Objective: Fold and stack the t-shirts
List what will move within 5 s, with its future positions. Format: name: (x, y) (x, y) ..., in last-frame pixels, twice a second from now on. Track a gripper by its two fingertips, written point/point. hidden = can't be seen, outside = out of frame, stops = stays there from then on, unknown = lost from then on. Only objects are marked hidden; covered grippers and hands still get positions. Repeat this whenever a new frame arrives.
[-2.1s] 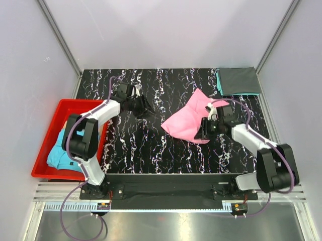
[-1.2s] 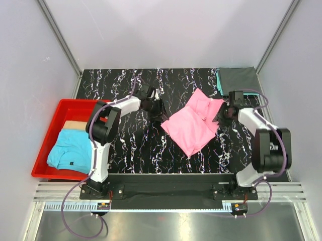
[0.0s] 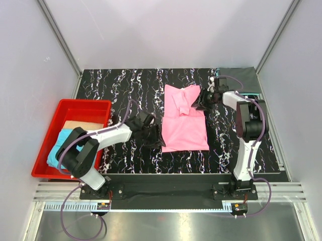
pink t-shirt: (184, 120) (184, 120) (184, 119) (185, 118) (185, 118) (185, 118) (185, 117) (185, 117) (185, 118) (180, 123) (179, 125)
robot's left gripper: (159, 147)/(165, 145) (158, 117)/(164, 115) (165, 119)/(165, 119) (168, 115)/(168, 115) (168, 115)/(168, 115) (166, 109)/(166, 109) (162, 113)/(164, 112) (164, 122)/(168, 121) (164, 141)/(168, 140) (156, 149)/(162, 148) (157, 119)/(163, 118)
robot's right gripper: (192, 106)/(197, 109) (189, 104)/(193, 106) (200, 110)/(207, 113) (202, 118)/(208, 120) (204, 119)/(204, 119) (207, 111)/(207, 111) (204, 112)/(208, 113) (206, 124)/(209, 125) (204, 143)/(208, 145) (201, 139)/(207, 142) (186, 108)/(188, 108)

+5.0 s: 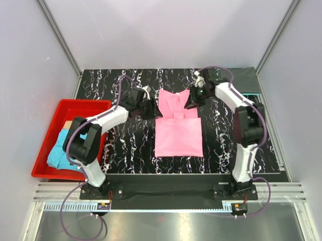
robot's left gripper: (156, 118)/(162, 116) (158, 115)/(163, 113) (158, 114)/(163, 112) (159, 116)/(164, 114) (157, 118)/(163, 116) (154, 116)/(160, 115) (146, 137)/(154, 136) (150, 153)/(158, 151) (153, 154)/(159, 151) (157, 153)/(158, 152) (151, 154)/(158, 152)
robot's right gripper: (185, 108)/(187, 108) (173, 116)/(175, 116) (174, 117)/(176, 117) (177, 116)/(177, 116) (179, 119)/(179, 119) (178, 116)/(182, 117) (187, 117)/(201, 120) (195, 137)/(206, 146) (201, 154)/(204, 158) (202, 153)/(203, 154) (203, 154)/(203, 154)

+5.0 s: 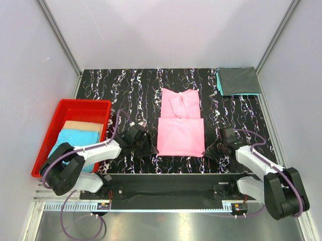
pink t-shirt: (181, 125) (181, 125) (179, 132) (179, 130) (178, 122) (178, 108) (176, 100) (175, 98) (175, 97) (175, 99) (174, 111)
robot's left gripper: (151, 154)/(158, 152) (161, 154)/(161, 154) (157, 160)/(157, 160) (157, 158)/(157, 158) (155, 130)/(155, 130) (158, 93)/(158, 93) (161, 87)/(161, 87) (153, 85)/(157, 82) (151, 90)/(157, 88) (158, 105)/(159, 104) (154, 118)/(156, 118)
robot's right gripper: (203, 154)/(203, 154) (204, 154)/(204, 154) (206, 156)/(206, 156) (207, 153)/(207, 153) (205, 132)/(205, 132) (202, 97)/(202, 97) (194, 87)/(194, 87) (190, 79)/(197, 85) (191, 93)/(200, 97) (191, 105)/(193, 106) (191, 119)/(194, 121)

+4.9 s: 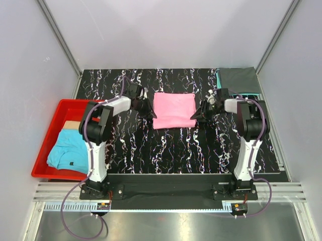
pink t-shirt: (175, 110) (173, 113) (173, 114) (173, 115) (173, 116) (173, 117) (173, 116) (172, 115) stops
robot's left gripper: (155, 117)/(156, 117) (148, 123)/(153, 121) (153, 128)/(153, 128) (147, 129)/(151, 128) (161, 119)/(165, 119) (155, 126)/(158, 125) (155, 113)/(160, 112) (150, 110)/(155, 110) (151, 107)/(156, 105) stops
robot's right gripper: (192, 119)/(193, 120) (190, 121)/(195, 125) (193, 129)/(193, 129) (190, 128)/(197, 132) (191, 116)/(191, 116) (185, 132)/(185, 132) (193, 100)/(201, 104) (191, 104)/(202, 111) (186, 100)/(195, 109) (183, 99)/(189, 108) (187, 106)/(189, 109)

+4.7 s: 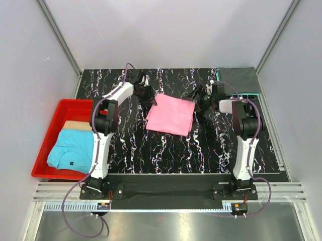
pink t-shirt: (171, 115) (170, 115) (167, 119) (167, 121) (172, 119) (174, 118) (175, 118) (174, 118) (173, 118) (171, 118) (185, 114)
robot's left gripper: (152, 106)/(156, 105) (152, 106)/(156, 105) (144, 111)/(150, 110) (142, 110)/(148, 109) (142, 112)/(149, 111) (153, 119)/(159, 118) (155, 122)/(161, 121) (155, 122)/(161, 121) (155, 122)/(161, 121) (150, 120)/(157, 118) (147, 116)/(154, 116)
robot's right gripper: (183, 100)/(189, 108) (188, 109)/(188, 109) (188, 113)/(188, 113) (189, 115)/(189, 115) (190, 110)/(190, 110) (190, 109)/(195, 111) (192, 114)/(202, 121) (187, 112)/(196, 119) (190, 118)/(190, 118) (188, 113)/(188, 113) (199, 105)/(199, 105)

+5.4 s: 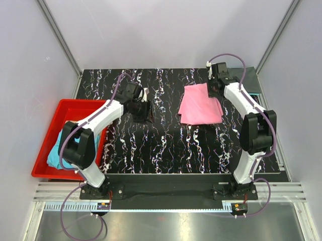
pink t-shirt: (200, 105) (215, 91) (225, 84) (228, 83) (231, 79) (234, 75) (236, 76) (237, 77) stops
robot's left gripper: (147, 123)/(154, 122) (153, 123)/(159, 123) (154, 123)/(160, 123) (155, 125)/(161, 124) (154, 126)/(161, 125) (154, 126)/(161, 125) (154, 128)/(161, 128) (155, 127)/(162, 127) (156, 127)/(163, 126) (158, 128)/(165, 128) (153, 96)/(164, 98)
robot's right gripper: (211, 95)/(211, 95) (224, 79)/(224, 79) (240, 68)/(240, 68) (243, 69)/(243, 69) (244, 74)/(244, 74) (250, 61)/(250, 61) (249, 71)/(262, 69) (245, 65)/(251, 65) (228, 86)/(230, 86) (226, 95)/(228, 95) (227, 75)/(241, 80)

